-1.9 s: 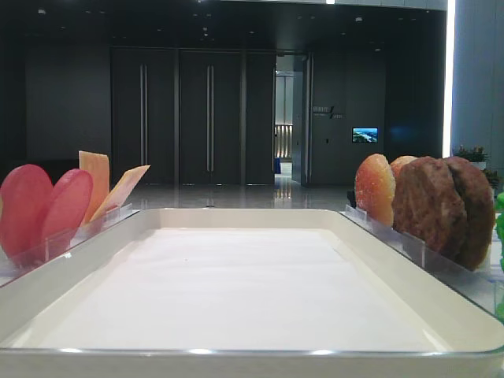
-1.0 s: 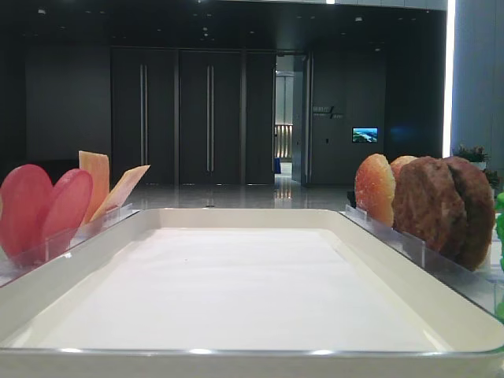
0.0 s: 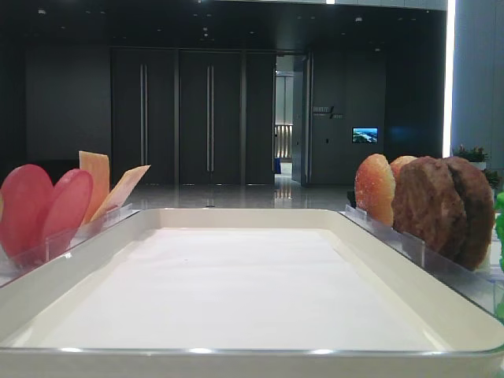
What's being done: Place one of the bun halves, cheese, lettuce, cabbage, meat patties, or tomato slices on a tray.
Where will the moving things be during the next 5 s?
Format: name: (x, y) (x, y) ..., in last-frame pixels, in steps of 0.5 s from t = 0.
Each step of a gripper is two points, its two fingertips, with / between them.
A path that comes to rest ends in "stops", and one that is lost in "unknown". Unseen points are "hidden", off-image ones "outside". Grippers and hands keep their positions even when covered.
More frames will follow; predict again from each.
bun half with pale cut face: (0, 207) (0, 207) (0, 207) (0, 207) (0, 207) (0, 207) (0, 207) hidden hidden hidden (3, 193)
black two-finger gripper: outside outside outside outside outside (9, 154)/(0, 154) (13, 173)/(0, 175) (6, 203)/(0, 206) (0, 220)/(0, 224) outside outside

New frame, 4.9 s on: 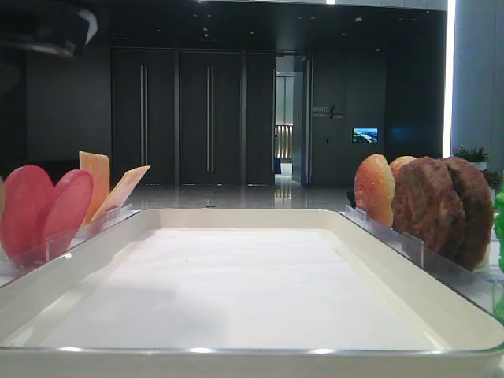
bun half with pale cut face: (0, 198) (18, 162) (36, 125) (98, 98) (181, 149) (232, 211) (249, 245) (249, 253) (243, 261) (230, 286) (223, 298)
black two-finger gripper: outside outside outside (88, 54)/(49, 65) (168, 108)/(127, 128) (216, 176)/(184, 202) (232, 213)/(203, 240) (232, 221)/(203, 248) (227, 223)/(191, 256) (218, 221)/(152, 273) (199, 192)/(116, 247)

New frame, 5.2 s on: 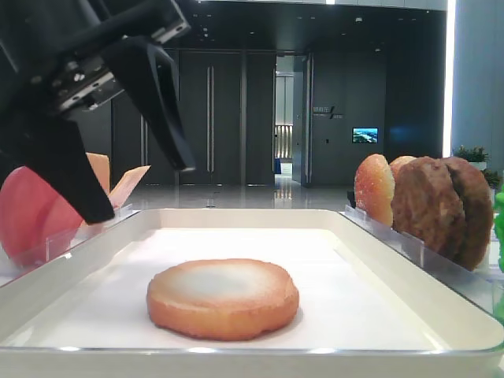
black two-finger gripper: (187, 168)/(102, 218) (63, 71)/(0, 98) outside outside outside outside outside outside outside outside outside

